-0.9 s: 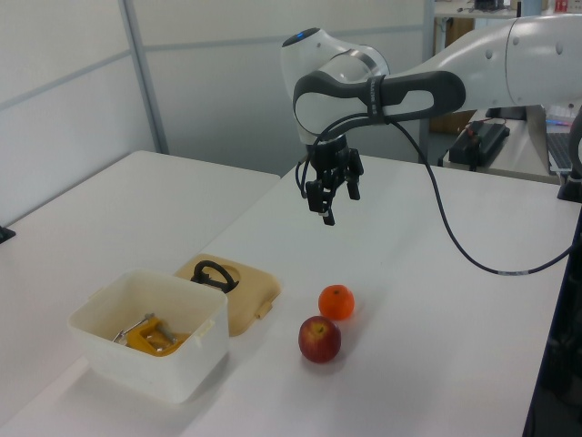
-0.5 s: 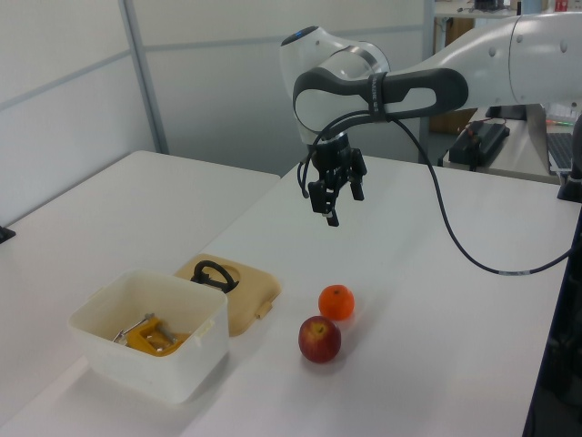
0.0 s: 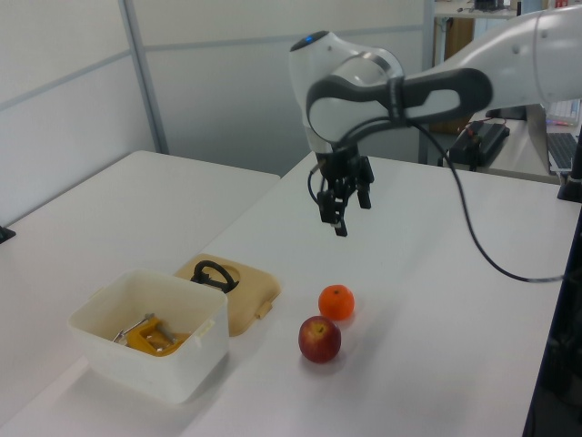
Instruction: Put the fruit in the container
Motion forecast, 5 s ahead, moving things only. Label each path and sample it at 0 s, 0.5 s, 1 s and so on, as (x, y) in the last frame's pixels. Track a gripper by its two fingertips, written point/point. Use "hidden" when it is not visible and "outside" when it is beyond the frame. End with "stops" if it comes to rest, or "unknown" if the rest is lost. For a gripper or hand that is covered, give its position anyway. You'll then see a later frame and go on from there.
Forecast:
orange: (336, 302) (336, 302) (336, 302) (336, 304) (327, 292) (290, 246) (231, 265) (192, 299) (198, 333) stops
gripper: (366, 208)/(343, 234) (366, 243)/(346, 270) (346, 275)/(327, 302) (346, 290)/(328, 317) (340, 288)/(326, 311) (303, 234)/(283, 251) (234, 257)/(210, 272) (208, 286)/(180, 304) (233, 254)/(202, 277) (310, 268)/(289, 297) (335, 299)/(320, 333)

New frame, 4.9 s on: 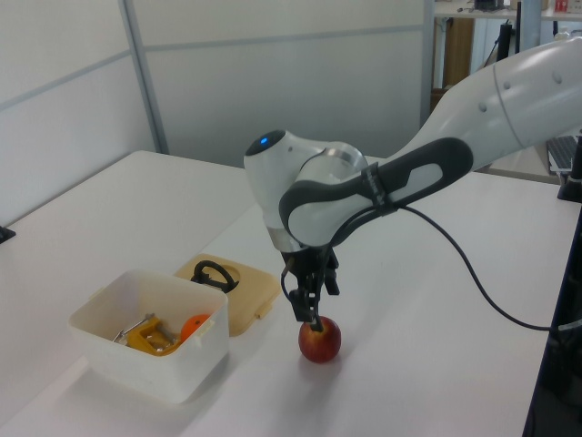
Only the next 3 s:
red apple: (320, 339) (320, 337) (316, 335) (269, 297) (219, 273) (188, 310) (148, 311)
gripper: (334, 295)/(318, 328) (333, 314)/(321, 349) (327, 322)/(317, 354) (291, 288)/(275, 317) (230, 256)/(206, 279) (217, 273)/(187, 297) (261, 245)/(233, 271)

